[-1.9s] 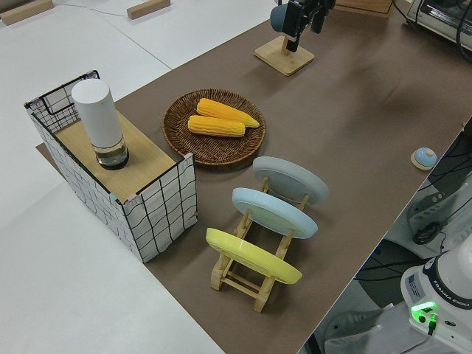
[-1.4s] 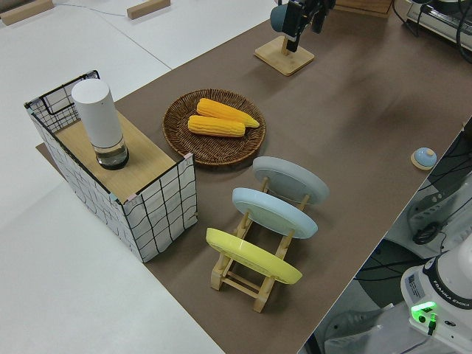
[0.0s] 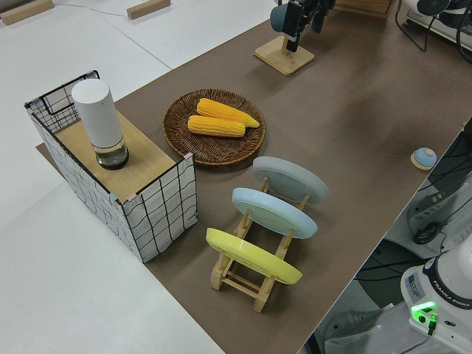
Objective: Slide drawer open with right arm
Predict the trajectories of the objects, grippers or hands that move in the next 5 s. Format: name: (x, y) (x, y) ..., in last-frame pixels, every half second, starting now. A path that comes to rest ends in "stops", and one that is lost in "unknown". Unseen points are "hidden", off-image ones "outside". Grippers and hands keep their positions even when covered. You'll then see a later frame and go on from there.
wooden drawer: hidden hidden (367, 1) (369, 2) (374, 2) (378, 3) stops

